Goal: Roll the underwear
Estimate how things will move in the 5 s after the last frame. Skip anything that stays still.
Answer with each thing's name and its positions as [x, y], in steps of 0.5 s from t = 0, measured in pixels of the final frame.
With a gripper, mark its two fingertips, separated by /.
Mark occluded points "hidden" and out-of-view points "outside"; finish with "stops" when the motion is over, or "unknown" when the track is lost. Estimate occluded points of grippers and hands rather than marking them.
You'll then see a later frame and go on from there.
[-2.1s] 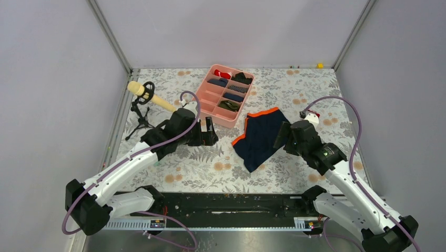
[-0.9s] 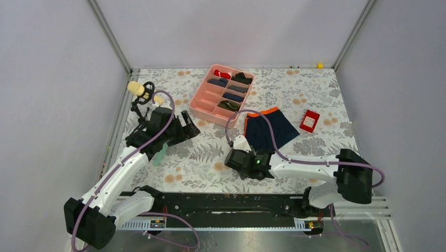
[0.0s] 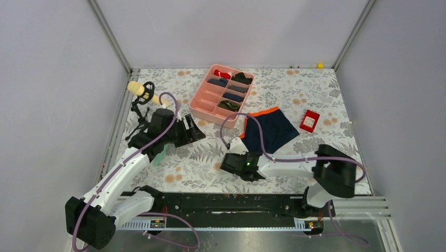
navy underwear with orange trim: [263, 137] [262, 140] [260, 144] [258, 145] [256, 147] [256, 148] [256, 148] [255, 150] stops
robot's left gripper: [193, 140]/[205, 136] [217, 157]/[229, 153] [226, 162]/[234, 157] [232, 158]/[232, 158] [219, 162]/[221, 160] [213, 157]/[214, 156] [231, 165]/[231, 165] [230, 178]/[231, 178] [227, 162]/[233, 161] [210, 177]/[216, 176] [214, 174]/[219, 173]
robot's right gripper: [249, 165]/[249, 165] [255, 176]/[255, 176] [252, 175]/[252, 175] [250, 178]/[258, 174] [251, 175]/[259, 173] [271, 146]/[271, 146] [283, 133]/[283, 133] [285, 138]/[285, 138] [278, 132]/[279, 132] [251, 187]/[255, 185] [244, 190]/[251, 186]

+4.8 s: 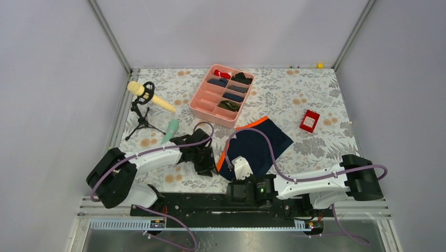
navy underwear with orange trim: [254, 152] [254, 152] [254, 152] [254, 152] [254, 151] [257, 148] [258, 145] [258, 144] [260, 144] stops
robot's left gripper: [212, 175]/[218, 173] [214, 174]/[218, 172] [214, 171]/[217, 169] [213, 169]/[218, 167] [217, 167]/[217, 167] [214, 167]/[215, 167] [233, 138]/[234, 138] [247, 124]/[248, 124] [256, 121]/[256, 121] [260, 121]/[260, 121] [260, 121]/[261, 121]
robot's right gripper: [244, 191]/[250, 187] [246, 190]/[252, 186] [246, 189]/[251, 186] [246, 188]/[250, 185] [248, 187]/[248, 187] [256, 183]/[256, 183] [269, 163]/[269, 163] [277, 151]/[277, 151] [280, 148]/[280, 148] stops

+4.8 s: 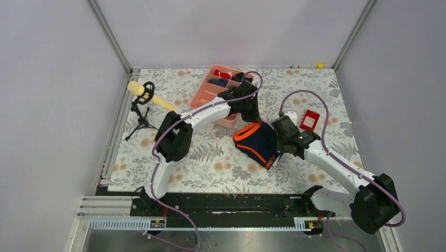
pink divided organizer tray: [222, 95] [222, 95] [222, 95] [222, 95] [222, 95] [222, 95] [222, 95] [224, 91] [225, 88] stops
robot's left gripper: [260, 121]/[261, 121] [262, 119]/[263, 119] [262, 121]/[262, 121] [254, 121]/[271, 117] [259, 121]/[260, 121] [252, 140]/[252, 139] [249, 131]/[250, 131] [239, 140]/[240, 140] [244, 134]/[245, 134] [248, 125]/[249, 125] [241, 123]/[242, 123]
robot's right gripper: [283, 146]/[283, 146] [284, 145]/[284, 145] [285, 142]/[285, 142] [282, 136]/[290, 136] [288, 139]/[288, 139] [287, 143]/[287, 143] [289, 132]/[289, 132] [284, 143]/[284, 143] [285, 154]/[285, 154] [283, 163]/[283, 163] [287, 137]/[287, 137]

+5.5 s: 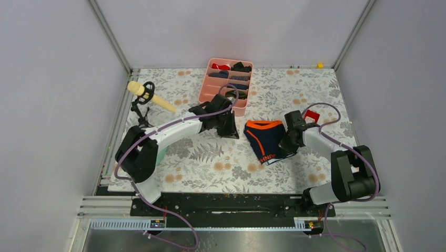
navy underwear with orange trim: [270, 141] [263, 146] [256, 152] [254, 152] [253, 156] stops
robot's left gripper: [237, 137]/[238, 137] [232, 137]/[232, 137] [238, 161]/[239, 161] [233, 158]/[233, 158] [229, 134]/[229, 134] [222, 153]/[228, 155] [228, 158]/[236, 167] [225, 163]/[227, 176] [228, 162]/[229, 175] [230, 163]/[231, 174] [232, 164]/[233, 173]
robot's right gripper: [281, 151]/[281, 151] [254, 166]/[254, 166] [269, 145]/[269, 145] [269, 154]/[269, 154] [258, 168]/[258, 168] [264, 168]/[270, 170] [264, 177]/[270, 182] [262, 176]/[267, 181] [264, 175]/[269, 181] stops

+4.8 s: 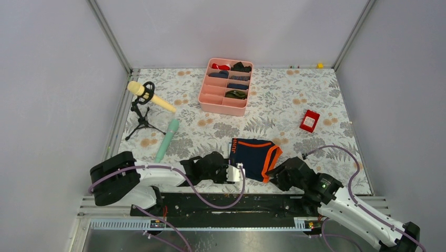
navy underwear with orange trim: [254, 159] [254, 159] [254, 159] [254, 159] [254, 159] [253, 159] [253, 159] [253, 159] [253, 156] [255, 151] [256, 148]
robot's left gripper: [229, 165]/[230, 175] [232, 167]/[233, 170] [232, 169]/[233, 169] [233, 169]/[233, 170] [233, 169]/[233, 170] [233, 170]/[233, 170] [232, 171]/[232, 171] [231, 172]/[231, 173] [234, 164]/[234, 165] [236, 156]/[236, 157] [240, 144]/[240, 145]
robot's right gripper: [266, 173]/[270, 179] [267, 175]/[271, 182] [264, 173]/[268, 183] [263, 171]/[267, 182] [263, 172]/[266, 183] [264, 174]/[266, 180] [265, 176]/[265, 176] [270, 176]/[270, 176] [275, 168]/[275, 168] [277, 159]/[277, 159] [277, 148]/[277, 148]

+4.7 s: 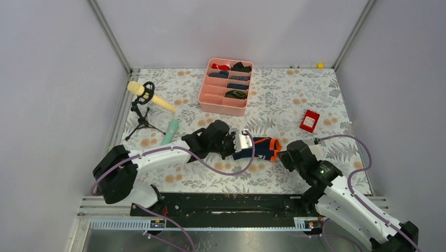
robot's left gripper: [239, 149]/[239, 150] [241, 142]/[241, 142] [241, 142]/[241, 142] [238, 130]/[247, 146] [229, 112]/[245, 123] [239, 144]/[244, 144] [242, 140]/[244, 140] [235, 132]/[238, 133] [235, 146]/[238, 146] [236, 139]/[239, 140] [232, 130]/[235, 130]
robot's right gripper: [278, 154]/[278, 154] [275, 146]/[276, 146] [273, 143]/[273, 143] [271, 131]/[276, 139] [275, 135]/[275, 135] [273, 143]/[273, 143] [273, 137]/[273, 137] [276, 135]/[276, 135] [273, 142]/[273, 142] [272, 138]/[272, 138] [274, 131]/[274, 131]

